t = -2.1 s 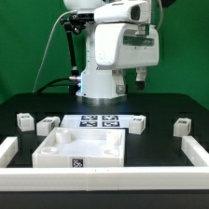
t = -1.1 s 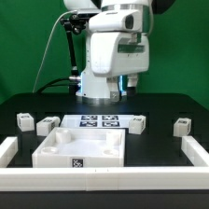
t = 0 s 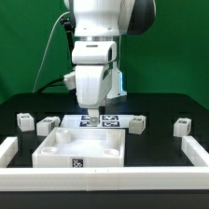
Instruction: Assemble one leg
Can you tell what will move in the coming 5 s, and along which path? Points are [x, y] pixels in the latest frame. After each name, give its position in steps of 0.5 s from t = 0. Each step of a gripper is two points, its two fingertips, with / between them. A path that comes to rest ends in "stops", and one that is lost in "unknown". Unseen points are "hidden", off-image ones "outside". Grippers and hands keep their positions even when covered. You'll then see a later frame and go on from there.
white square tabletop: [82, 148] [82, 148] [82, 148] [79, 150] [79, 150] [84, 152] [96, 154] [119, 154] [141, 154] [151, 154] [151, 154]
gripper: [96, 123]/[100, 115] [91, 140]/[96, 129] [91, 144]/[96, 133] [93, 139]/[94, 137] [93, 139]/[94, 138] [93, 138]/[93, 137] [99, 141]/[99, 139] [117, 141]/[117, 140] [139, 142]/[139, 141] [149, 142]/[149, 141] [149, 143]/[148, 139]

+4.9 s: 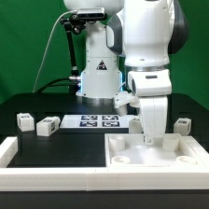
gripper: [149, 142]/[148, 141] [150, 147]/[146, 136] [150, 144]/[147, 132] [150, 123]/[150, 115] [141, 124]/[156, 116] [143, 122]/[171, 118] [160, 118]/[188, 119] [160, 118]/[186, 120] [161, 112]/[187, 114] [164, 113]/[191, 116] [168, 120]/[194, 123]

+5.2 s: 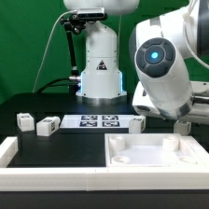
white table leg with tags: [182, 127] [182, 123] [181, 119] [181, 113] [180, 104] [170, 109] [162, 105] [169, 110] [176, 115] [183, 122] [182, 128]
gripper: [170, 121]/[196, 124] [179, 122]/[195, 125] [181, 123]/[192, 124] [178, 109]/[190, 110] [179, 96]/[191, 96] [168, 110]/[182, 109] [158, 100]/[173, 98] [167, 105]/[182, 103] [166, 116]/[181, 114] [169, 121]/[184, 119] [181, 131]/[197, 129]

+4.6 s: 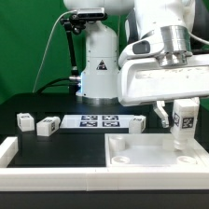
white square tabletop: [151, 154] [148, 154] [145, 153] [143, 152] [142, 152] [142, 152] [142, 152] [142, 152] [142, 152] [145, 152] [149, 153]
white table leg with tags: [184, 124] [182, 129] [180, 135] [177, 139] [173, 139] [173, 139] [173, 139] [173, 139] [173, 139] [175, 139] [178, 139]
gripper: [171, 125]/[186, 123] [181, 133]/[196, 131] [171, 142]/[187, 140] [165, 143]/[181, 142] [157, 146]/[189, 143] [155, 146]/[190, 143] [157, 135]/[193, 131] [154, 141]/[189, 134] [155, 144]/[191, 136] [165, 141]/[182, 138] [171, 140]/[186, 140]

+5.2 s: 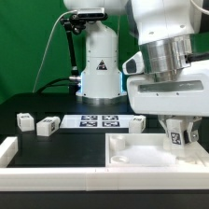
white table leg with tags: [180, 138] [185, 138] [186, 139] [186, 139] [186, 139] [185, 139] [184, 139] [188, 140] [185, 140] stops
gripper: [175, 139]/[188, 140] [183, 138]/[190, 141] [174, 136]/[206, 138] [164, 140]/[204, 135] [171, 139]/[196, 136] [176, 139]/[194, 137] [176, 137]/[189, 139] [186, 136]/[189, 139] [185, 134]/[192, 141] [172, 138]/[207, 139] [169, 141]/[207, 137]

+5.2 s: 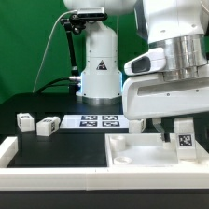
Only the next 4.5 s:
gripper: [170, 141]/[207, 137] [178, 141]/[194, 139] [183, 140]/[192, 141] [192, 139]/[191, 142] [190, 138]/[191, 144] [181, 139]/[207, 142] [176, 141]/outside [177, 142]/outside [178, 142]/[195, 141] [179, 141]/[191, 142]

